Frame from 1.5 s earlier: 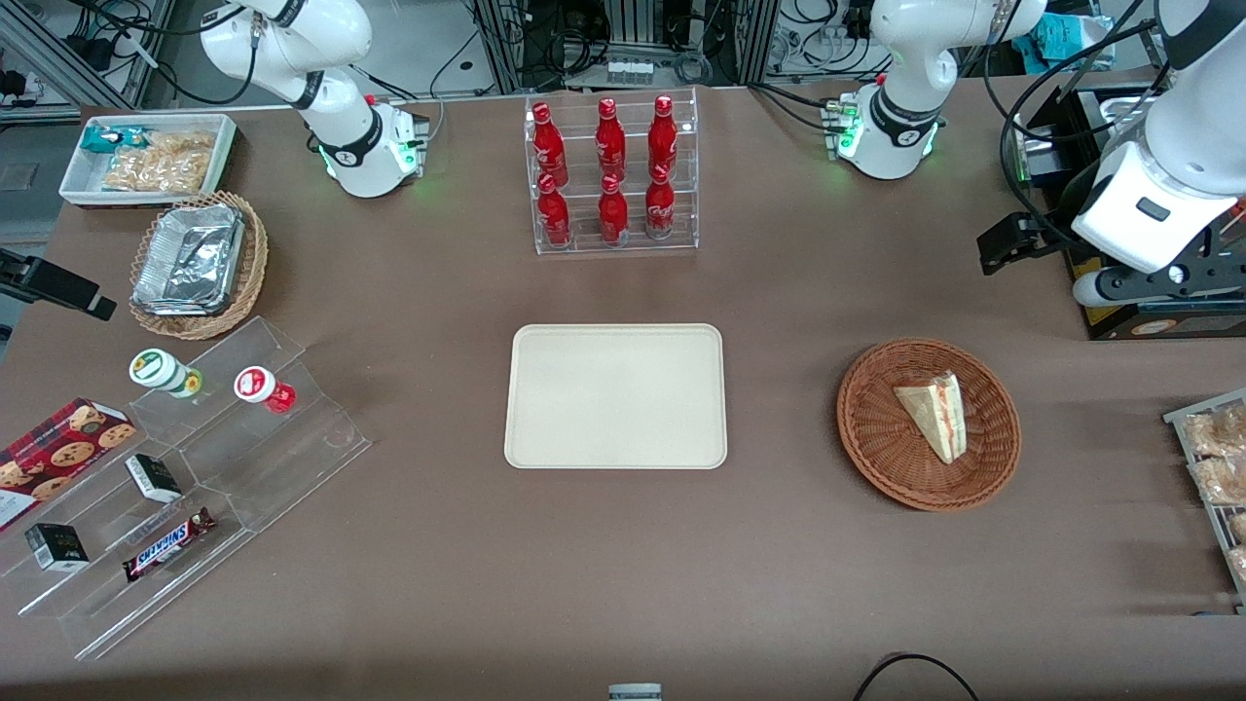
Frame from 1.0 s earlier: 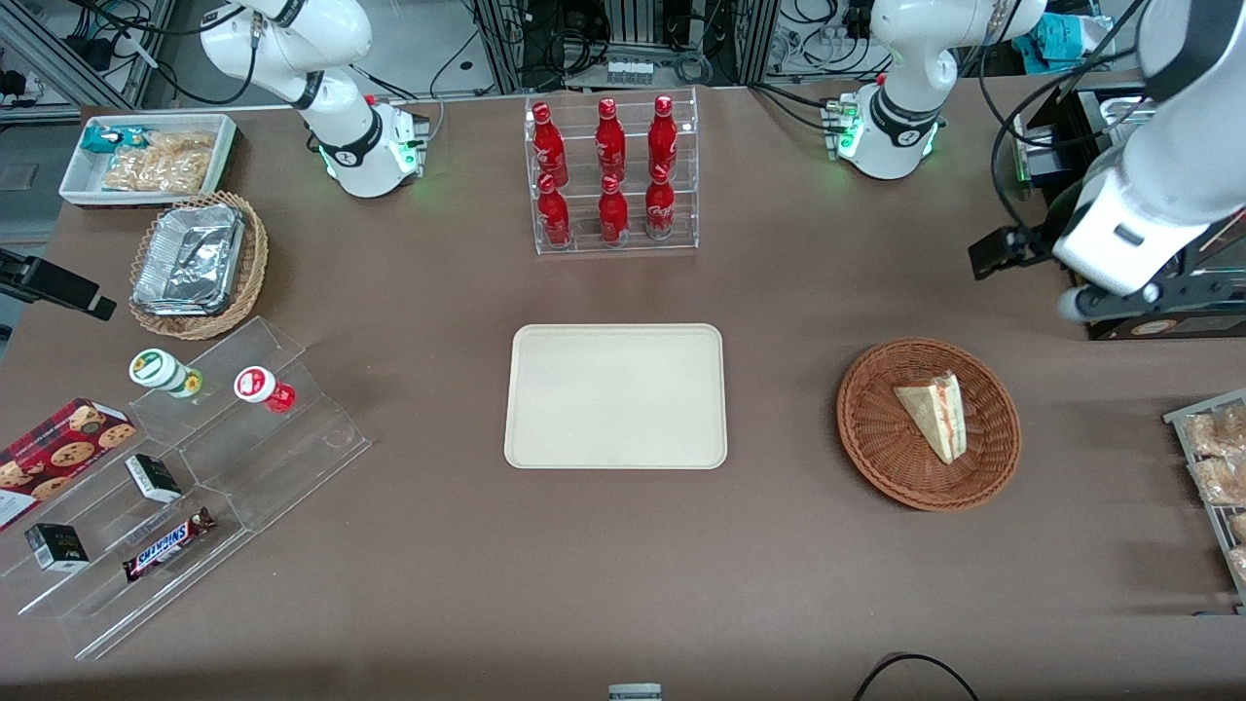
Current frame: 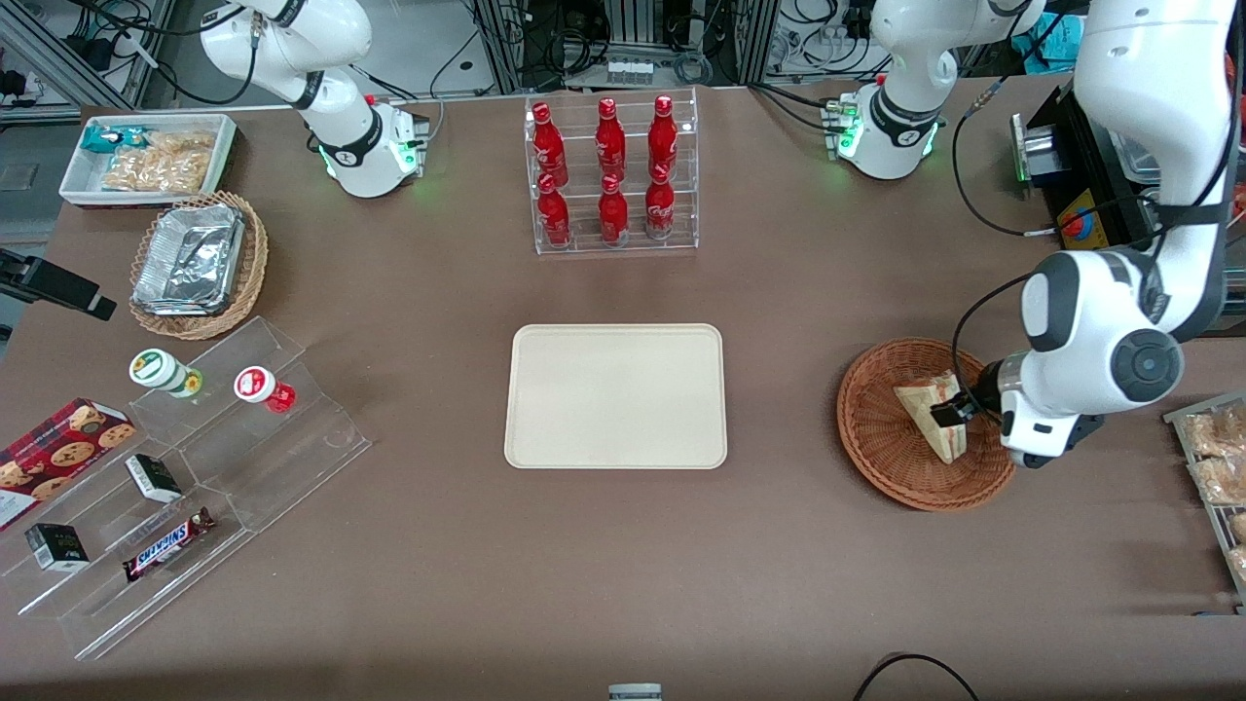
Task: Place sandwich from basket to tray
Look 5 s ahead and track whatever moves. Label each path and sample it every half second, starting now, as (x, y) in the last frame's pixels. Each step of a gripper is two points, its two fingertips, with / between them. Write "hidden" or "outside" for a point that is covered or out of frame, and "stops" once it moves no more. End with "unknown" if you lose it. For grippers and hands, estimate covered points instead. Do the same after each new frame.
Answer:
wrapped triangular sandwich: (936, 413) (936, 413) (910, 413) (793, 408) (650, 400) (611, 405) (617, 406) stops
gripper: (935, 410)/(979, 380) (921, 407)/(957, 382) (926, 405)/(936, 398) (794, 372)/(803, 371) (632, 355)/(640, 355) (615, 379)/(623, 378) (619, 384)/(633, 382) (591, 399)/(643, 390) (725, 361)/(795, 350) (940, 295)/(1022, 284) (982, 229)/(1066, 217)

